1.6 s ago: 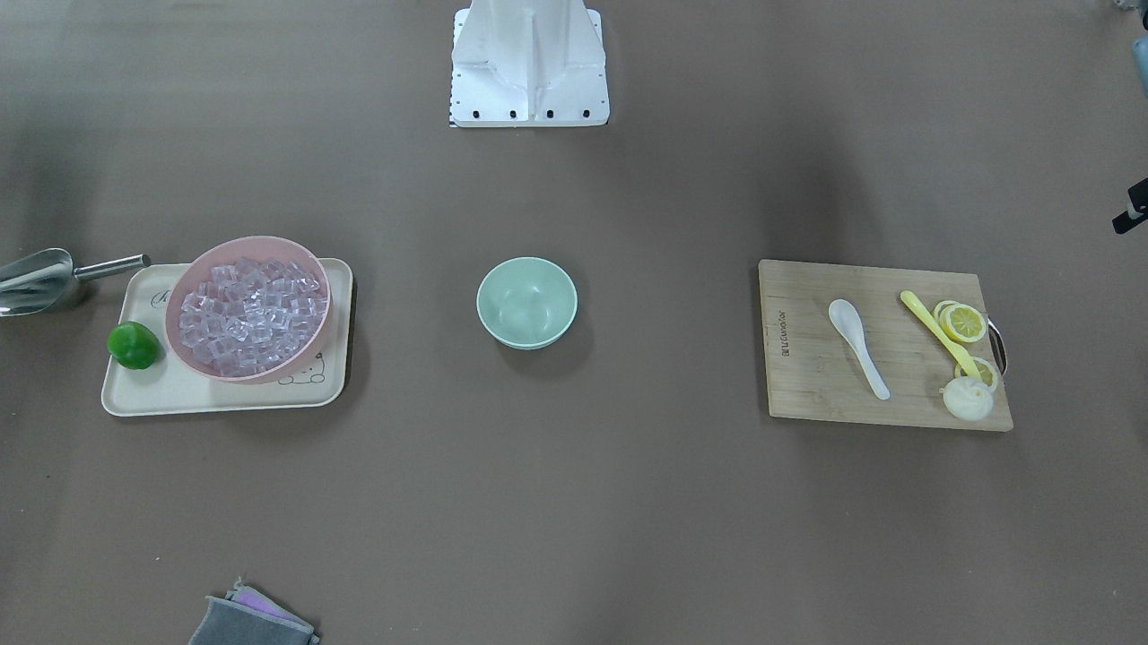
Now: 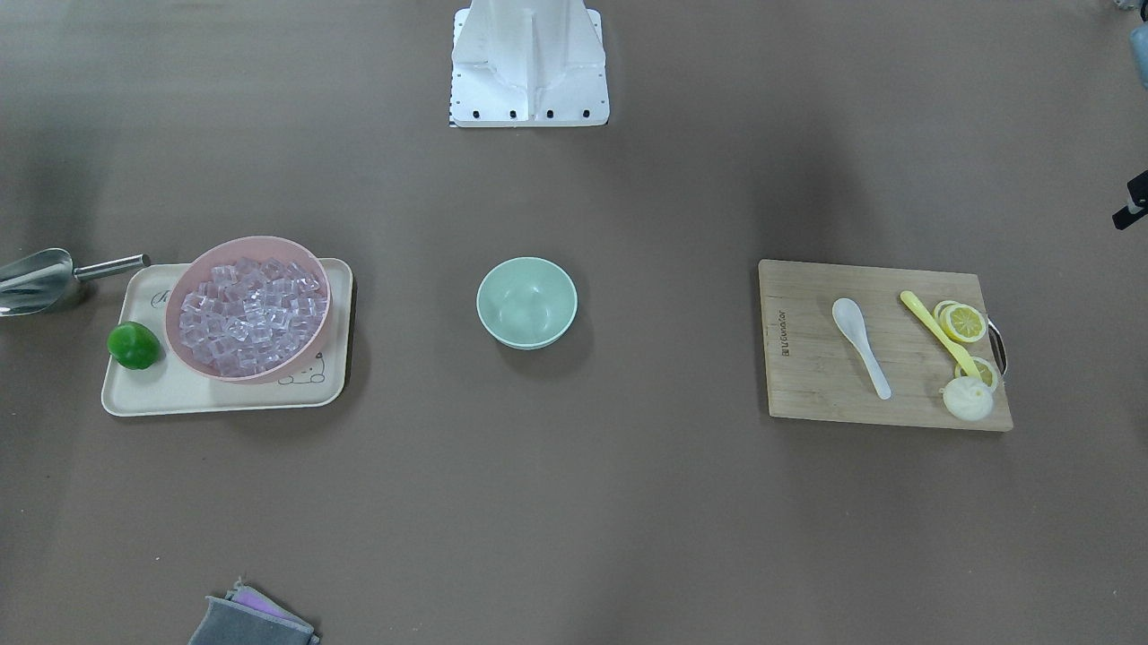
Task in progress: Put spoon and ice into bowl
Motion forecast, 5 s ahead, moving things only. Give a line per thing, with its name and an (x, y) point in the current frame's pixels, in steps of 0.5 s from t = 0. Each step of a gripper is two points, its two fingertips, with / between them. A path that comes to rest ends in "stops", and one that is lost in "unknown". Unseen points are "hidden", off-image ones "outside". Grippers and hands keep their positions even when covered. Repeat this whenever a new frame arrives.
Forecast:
clear ice cube: (274, 296) (274, 296) (274, 296) (274, 296) (274, 296) (274, 296) (274, 296) (275, 294) (277, 291) (278, 289) (362, 289)
robot's left gripper: outside/(1120, 225) outside/(1120, 224) outside/(1117, 223) outside/(1091, 247) (1102, 315)/(1034, 304) (1051, 342)/(984, 333) (1045, 345)/(979, 336) (1044, 346)/(979, 338) (1044, 354)/(978, 346) (1035, 382)/(968, 376) (1002, 400)/(937, 398)
robot's right gripper: outside outside outside (54, 255)/outside (218, 271)/(142, 297) (285, 283)/(219, 306) (286, 296)/(226, 316) (278, 308)/(239, 321) (272, 309)/(252, 316) (289, 289)/(270, 296) (437, 259)/(419, 264)

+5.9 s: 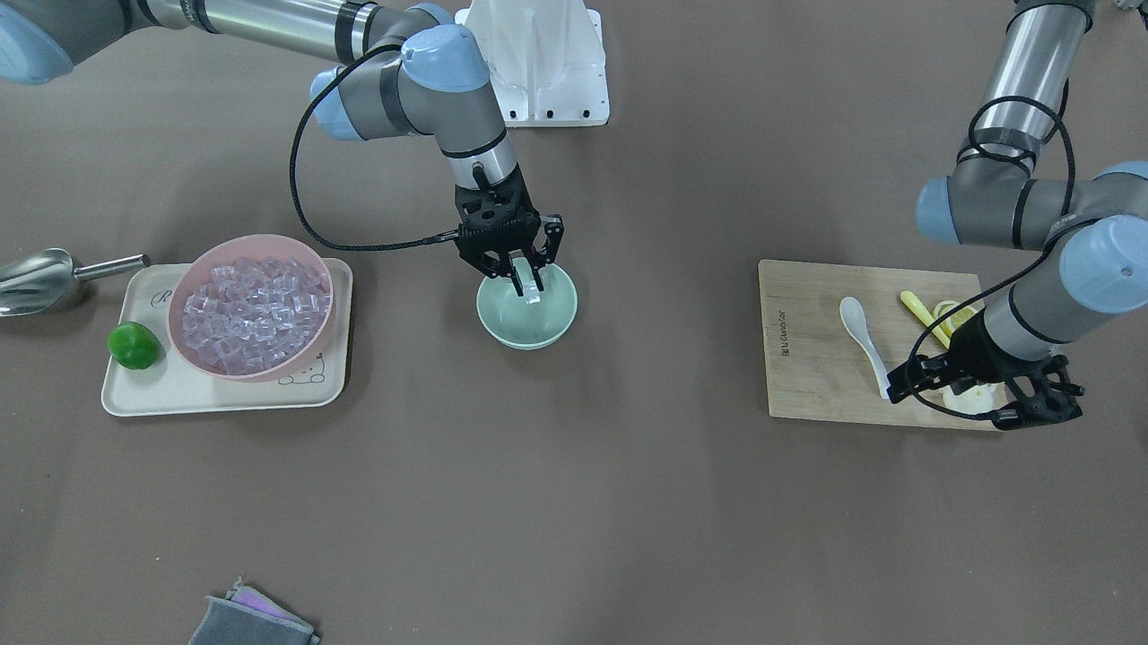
white ceramic spoon: (863, 344) (863, 344) (849, 343) (834, 341) (771, 336) (625, 324) (540, 321) stops
clear ice cube: (529, 290) (534, 316) (535, 319) (535, 319) (535, 319) (535, 319) hidden hidden hidden (529, 328) (529, 328)
robot's left gripper: (951, 389)/(893, 396) (919, 380)/(868, 388) (883, 369)/(852, 375) (859, 366)/(855, 366) (790, 367)/(786, 368) (618, 347)/(613, 347) (555, 322)/(543, 323) (638, 324)/(580, 328) (870, 300)/(805, 287) (1146, 246)/(1073, 223) outside/(1141, 193)
robot's right gripper: (539, 291)/(522, 295) (548, 262)/(491, 279) (524, 250)/(457, 270) (520, 243)/(453, 264) (394, 246)/(323, 270) (177, 264)/(99, 293) (112, 271)/(30, 301) (76, 266)/outside outside outside outside

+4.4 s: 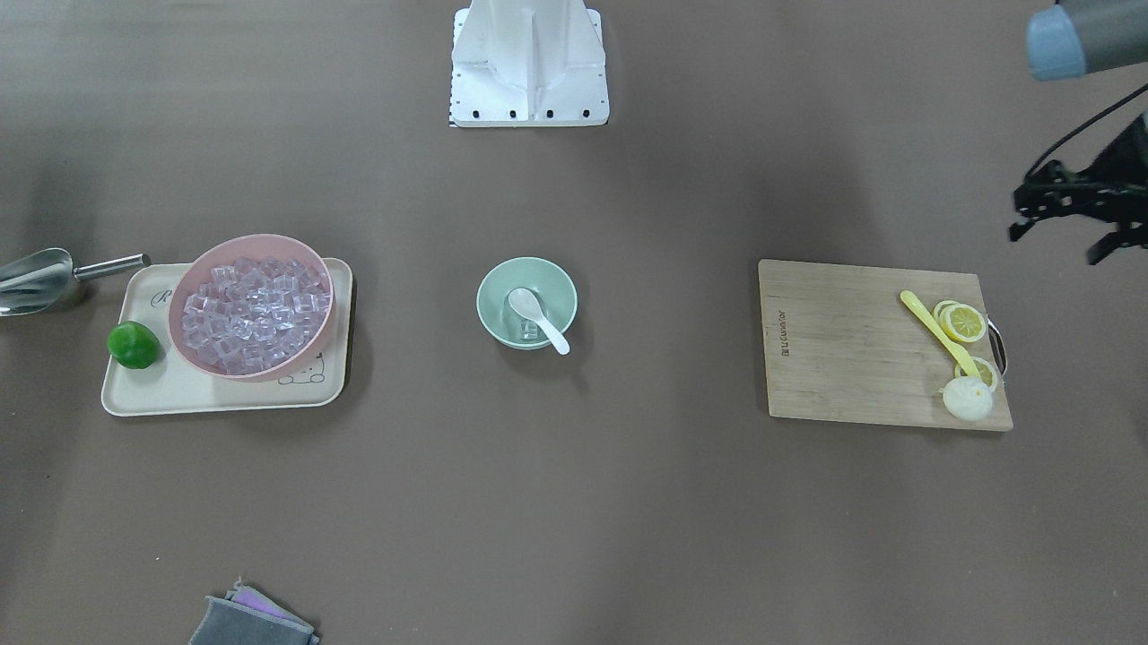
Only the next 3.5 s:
robot's left gripper: (1088, 260)/(1016, 238) outside/(1139, 194) outside/(1139, 201) outside/(1144, 202) outside/(1135, 197) outside/(1146, 194) stops

